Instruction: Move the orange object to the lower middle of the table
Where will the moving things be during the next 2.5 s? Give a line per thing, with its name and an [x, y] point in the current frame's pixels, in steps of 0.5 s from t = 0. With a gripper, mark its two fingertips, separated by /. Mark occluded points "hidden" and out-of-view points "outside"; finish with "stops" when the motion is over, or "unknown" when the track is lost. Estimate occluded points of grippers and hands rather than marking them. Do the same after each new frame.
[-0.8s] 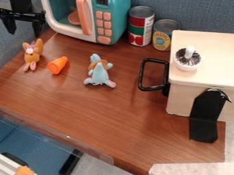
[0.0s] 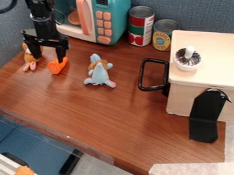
orange toy carrot: [57, 65] [55, 65] [54, 69] [58, 89] [65, 108] [75, 125]
black robot gripper: [37, 59]/[60, 62] [44, 67]/[62, 70] [46, 72]/[63, 76] [50, 90]/[67, 98] [56, 108]/[73, 117] [66, 122]/[84, 134]

